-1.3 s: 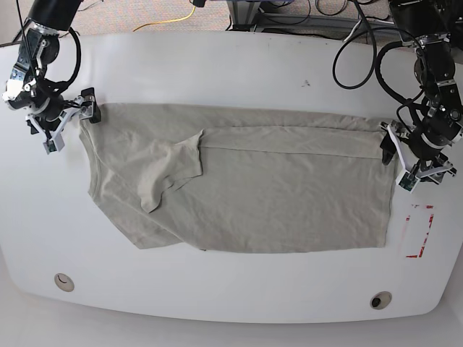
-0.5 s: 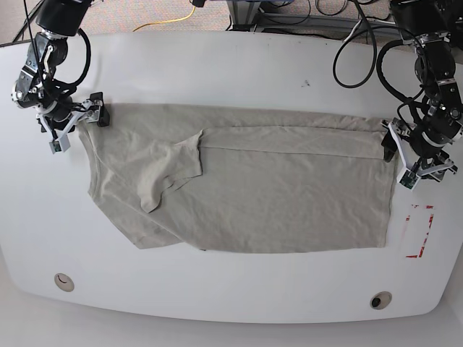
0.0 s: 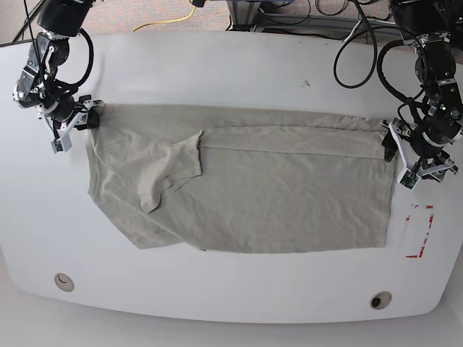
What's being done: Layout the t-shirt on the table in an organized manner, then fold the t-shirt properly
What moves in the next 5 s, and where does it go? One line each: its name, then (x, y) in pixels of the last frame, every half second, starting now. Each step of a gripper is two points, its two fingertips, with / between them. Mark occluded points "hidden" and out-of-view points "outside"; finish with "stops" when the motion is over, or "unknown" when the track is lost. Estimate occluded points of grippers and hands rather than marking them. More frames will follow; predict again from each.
grey t-shirt: (239, 177) (239, 177) (239, 177) (239, 177) (239, 177) (238, 168) (235, 150) (230, 127) (232, 118) (232, 114) (232, 113)
robot's left gripper: (411, 180)/(387, 165) (410, 180)/(387, 165) (416, 158)/(388, 145) (408, 148)/(381, 137) (389, 143)/(368, 134) (383, 130)/(374, 126) (381, 101)/(379, 99) (384, 78)/(382, 76) (388, 70)/(386, 68) (400, 77)/(380, 63) (426, 102)/(405, 85)
robot's right gripper: (96, 128)/(88, 128) (96, 128)/(94, 128) (96, 128)/(94, 128) (96, 128)/(94, 128) (96, 128)/(94, 129) (95, 124)/(93, 125) (86, 105)/(84, 105) (73, 79)/(71, 79) (75, 69)/(73, 70) (79, 63)/(66, 65) (66, 75)/(36, 80)

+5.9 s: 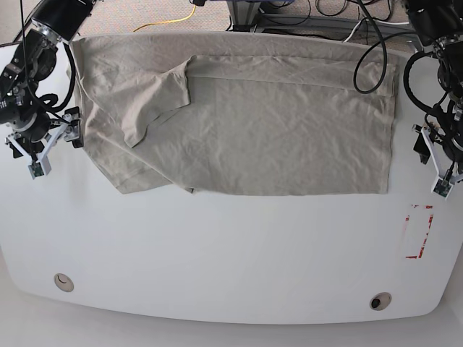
robot's left gripper: (451, 180)/(423, 164) (432, 214)/(404, 199) (420, 210)/(392, 196) (420, 206)/(393, 192) (415, 200)/(389, 187) (400, 187)/(374, 177) (399, 198)/(374, 189) (398, 197)/(374, 190) (394, 199)/(370, 192) (385, 199)/(362, 193) (376, 199)/(368, 198)
robot's right gripper: (76, 146)/(43, 152) (104, 189)/(76, 193) (125, 199)/(99, 201) (134, 191)/(110, 192) (141, 189)/(121, 190) (144, 189)/(130, 189) (143, 188)/(131, 189) (139, 186)/(135, 187) stops

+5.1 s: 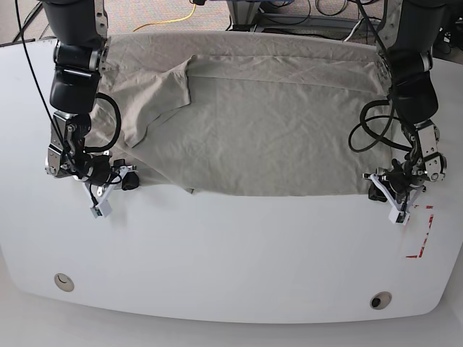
grey t-shirt: (232, 113) (232, 113) (233, 118) (234, 123) (236, 118) (237, 103) (235, 99) (234, 95) stops
robot's left gripper: (375, 199)/(369, 198) (373, 198)/(372, 198) (387, 207)/(387, 207) (398, 209)/(397, 208) (402, 188)/(402, 188) (398, 158)/(397, 158) (401, 140)/(401, 140) (422, 147)/(396, 131) (439, 164)/(414, 148) (447, 173)/(420, 157) (447, 173)/(420, 157)
robot's right gripper: (136, 187)/(134, 188) (132, 191)/(131, 191) (118, 203)/(117, 203) (103, 212)/(102, 213) (90, 181)/(89, 181) (87, 156)/(86, 156) (98, 134)/(97, 134) (107, 124)/(86, 131) (99, 140)/(65, 149) (122, 148)/(92, 152) (129, 143)/(102, 146)

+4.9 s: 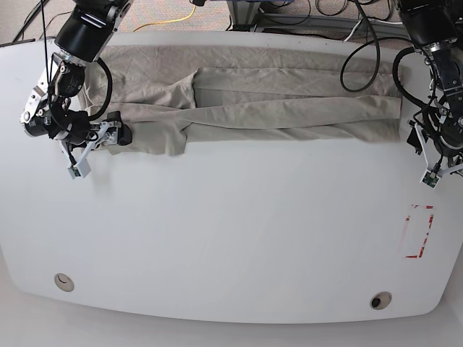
robot's left gripper: (447, 173)/(420, 157) (447, 173)/(420, 157) (446, 173)/(419, 157) (441, 167)/(414, 151) (437, 165)/(411, 151) (439, 170)/(413, 155) (439, 169)/(413, 155) (439, 170)/(413, 155) (435, 173)/(409, 158) stops
robot's right gripper: (127, 143)/(99, 146) (126, 143)/(115, 145) (123, 146)/(122, 146) (141, 127)/(141, 127) (155, 93)/(154, 93) (163, 69)/(163, 70) (154, 58)/(144, 72) (150, 58)/(136, 79) (180, 61)/(165, 79) (182, 56)/(166, 74) (175, 58)/(158, 76)

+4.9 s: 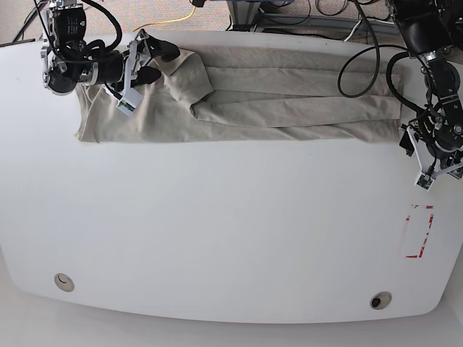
grey t-shirt: (235, 94) (235, 93) (234, 93) (234, 93) (234, 93) (234, 93) (234, 93) (234, 93) (232, 97) (226, 118) (218, 138)
robot's left gripper: (437, 173)/(410, 158) (437, 173)/(410, 158) (437, 173)/(410, 158) (437, 173)/(410, 158) (436, 173)/(410, 158) (426, 176)/(398, 161) (402, 151)/(402, 151) (392, 110)/(392, 110) (388, 118)/(387, 118) (383, 131)/(383, 130) (371, 152)/(370, 151)
robot's right gripper: (176, 58)/(160, 76) (171, 57)/(154, 75) (182, 43)/(166, 62) (198, 18)/(189, 39) (180, 55)/(168, 78) (162, 100)/(147, 113) (154, 107)/(153, 107) (149, 89)/(149, 90) (139, 91)/(138, 91) (126, 118)/(126, 118) (109, 136)/(109, 136)

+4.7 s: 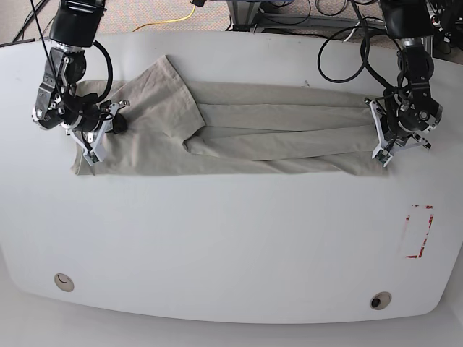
grey t-shirt: (224, 127) (215, 143) (211, 146) (207, 145) (207, 146) (208, 147) (208, 147) (208, 146) (208, 146) (208, 148) (196, 149)
robot's left gripper: (379, 137)/(378, 137) (371, 158)/(371, 158) (376, 159)/(375, 159) (405, 185)/(388, 173) (408, 185)/(385, 175) (390, 167)/(369, 161) (377, 159)/(358, 154) (361, 162)/(341, 156) (350, 159)/(343, 156) (351, 168)/(349, 168) (333, 175)/(331, 173)
robot's right gripper: (121, 127)/(120, 127) (106, 139)/(106, 139) (106, 142)/(105, 142) (103, 141)/(102, 141) (105, 141)/(104, 141) (108, 142)/(107, 142) stops

